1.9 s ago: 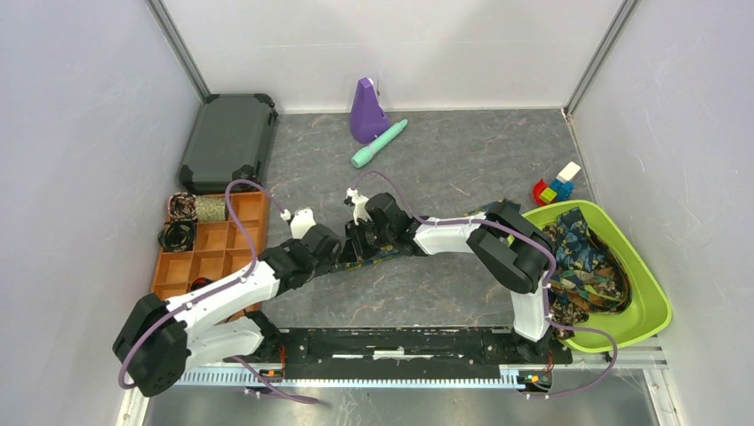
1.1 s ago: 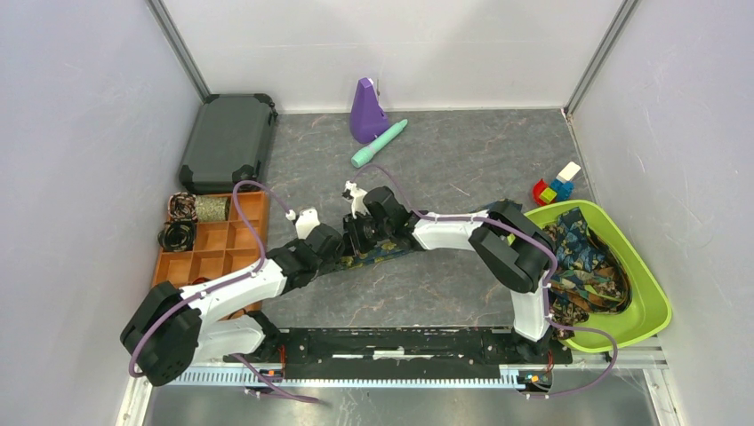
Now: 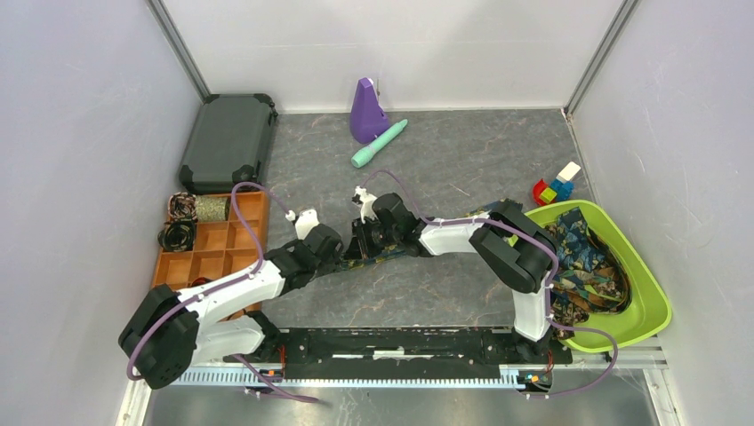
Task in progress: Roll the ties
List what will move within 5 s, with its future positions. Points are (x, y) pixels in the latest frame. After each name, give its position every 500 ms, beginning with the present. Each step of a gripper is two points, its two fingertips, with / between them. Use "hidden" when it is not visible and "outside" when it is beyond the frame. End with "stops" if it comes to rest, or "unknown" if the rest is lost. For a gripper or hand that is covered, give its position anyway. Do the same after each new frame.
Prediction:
blue and yellow patterned tie: (419, 240) (419, 240) (419, 240) (419, 240) (419, 240) (419, 240) (419, 240) (420, 243) (416, 247) (408, 252) (408, 252)
robot's left gripper: (323, 263)/(337, 259) (318, 266)/(340, 259) (321, 269)/(343, 262) (330, 272)/(346, 260) (334, 270)/(345, 257) (339, 266)/(346, 257) (344, 261)/(345, 259) (333, 263)/(335, 261) (325, 269)/(327, 268) (319, 269)/(322, 267) (313, 268)/(316, 267)
robot's right gripper: (346, 256)/(348, 255) (348, 257)/(349, 256) (352, 257)/(353, 257) (354, 257)/(355, 257) (354, 257)/(355, 257) (354, 257)/(355, 257) (355, 258)/(355, 257) (358, 258)/(363, 255) (343, 268)/(345, 267) (335, 271)/(335, 270) (333, 263)/(334, 262)

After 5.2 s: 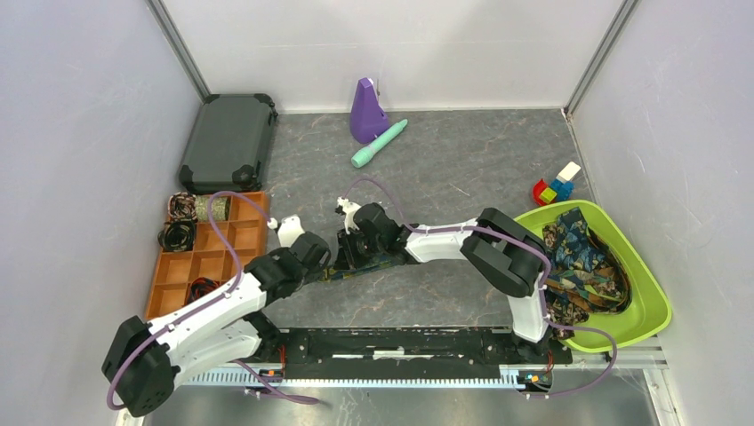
robot's left gripper: (312, 268)/(315, 267) (311, 266)/(314, 265) (311, 265)/(314, 264) (313, 265)/(316, 265) (325, 267)/(328, 267) (326, 268)/(334, 270) (332, 267)/(345, 270) (335, 268)/(349, 271) (342, 270)/(358, 273) (352, 269)/(364, 272) (347, 269)/(347, 269)
robot's right gripper: (335, 267)/(336, 266) (348, 268)/(348, 267) (357, 263)/(357, 263) (400, 244)/(401, 244) (407, 243)/(408, 243) (408, 243)/(409, 243) (405, 240)/(406, 239) (390, 257)/(390, 257) (387, 261)/(387, 261) (381, 251)/(381, 251) (365, 255)/(368, 253)

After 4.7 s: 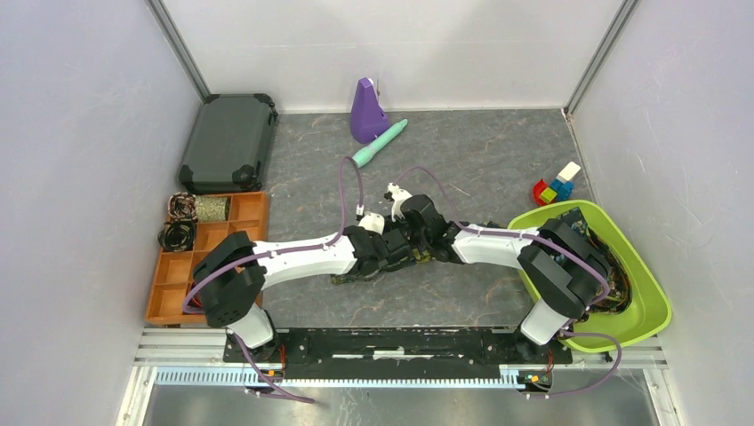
robot's left gripper: (350, 270)/(357, 271) (345, 269)/(345, 269) (341, 267)/(344, 267) (338, 265)/(338, 265) (316, 264)/(341, 260) (305, 273)/(329, 268) (305, 274)/(327, 268) (310, 275)/(330, 269) (314, 268)/(332, 262) (318, 270)/(333, 263) (323, 270)/(335, 263)
robot's right gripper: (376, 250)/(376, 250) (356, 256)/(363, 253) (348, 265)/(353, 263) (344, 270)/(349, 268) (344, 271)/(349, 270) (341, 269)/(348, 267) (340, 267)/(346, 264) stops

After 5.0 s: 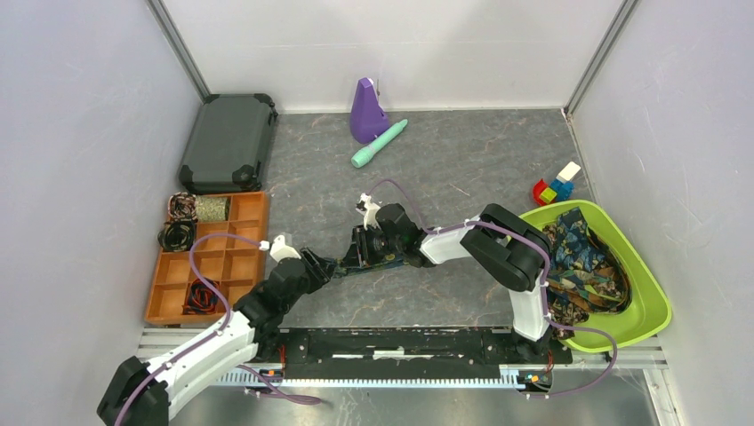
robot's left gripper: (324, 270)/(335, 263) (327, 268)/(333, 264) (323, 268)/(329, 265) (320, 269)/(326, 266) (317, 268)/(323, 264) (312, 266)/(319, 263) (307, 267)/(314, 264) (304, 267)/(312, 264) (305, 264)/(313, 263) stops
robot's right gripper: (343, 263)/(347, 262) (342, 263)/(347, 261) (343, 258)/(352, 254) (340, 258)/(342, 257) (335, 266)/(337, 266) (335, 264)/(337, 263) (329, 264)/(331, 263) (320, 268)/(322, 267) (332, 261)/(334, 261) (341, 260)/(343, 259) (349, 264)/(351, 263)

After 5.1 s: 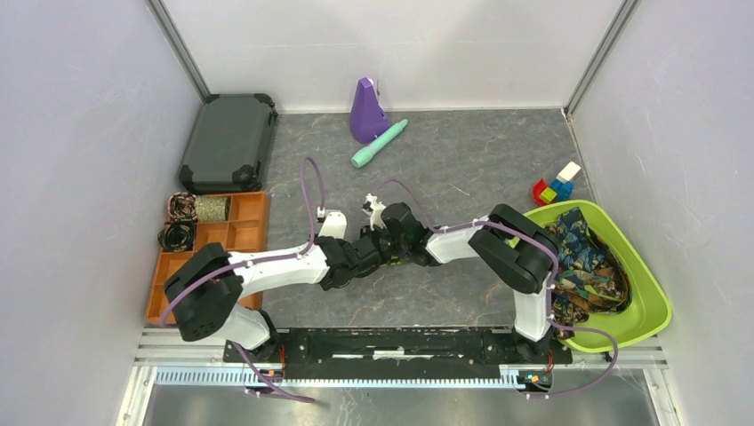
robot's left gripper: (311, 260)/(319, 260) (317, 260)/(324, 260) (325, 261)/(331, 263) (327, 262)/(334, 264) (330, 262)/(344, 266) (335, 264)/(351, 269) (338, 266)/(357, 271) (338, 264)/(360, 268) (328, 258)/(349, 260) (307, 270)/(326, 269) (307, 275)/(325, 273)
robot's right gripper: (352, 264)/(354, 263) (376, 248)/(378, 247) (385, 246)/(388, 246) (386, 247)/(389, 246) (386, 246)/(388, 246) (383, 259)/(385, 259) (382, 259)/(383, 258) (382, 259)/(384, 259) (378, 257)/(385, 255) (357, 252)/(370, 247) (339, 259)/(352, 254)

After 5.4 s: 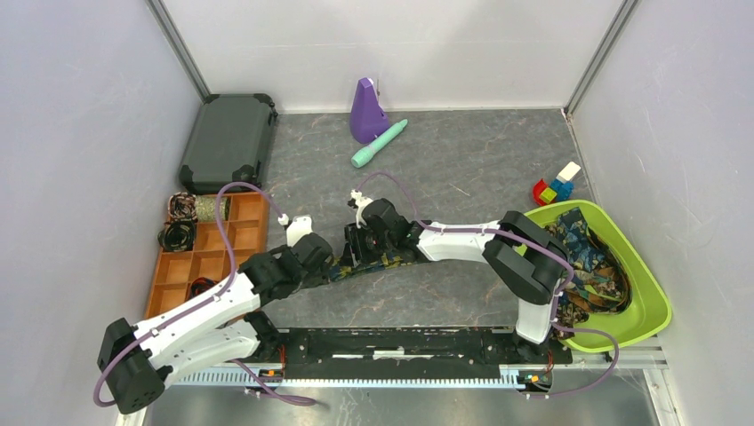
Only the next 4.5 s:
robot's left gripper: (308, 274)/(326, 271) (308, 276)/(328, 273) (313, 275)/(335, 271) (317, 273)/(337, 266) (324, 275)/(340, 265) (329, 275)/(343, 264) (331, 273)/(344, 261) (334, 271)/(345, 261) (339, 268)/(345, 263) (333, 268)/(339, 263)
robot's right gripper: (341, 262)/(349, 260) (345, 262)/(351, 260) (350, 263)/(356, 261) (352, 263)/(356, 261) (352, 262)/(356, 261) (352, 262)/(356, 261) (354, 262)/(357, 261) (354, 262)/(357, 261) (354, 261)/(357, 260) (356, 261)/(365, 257)

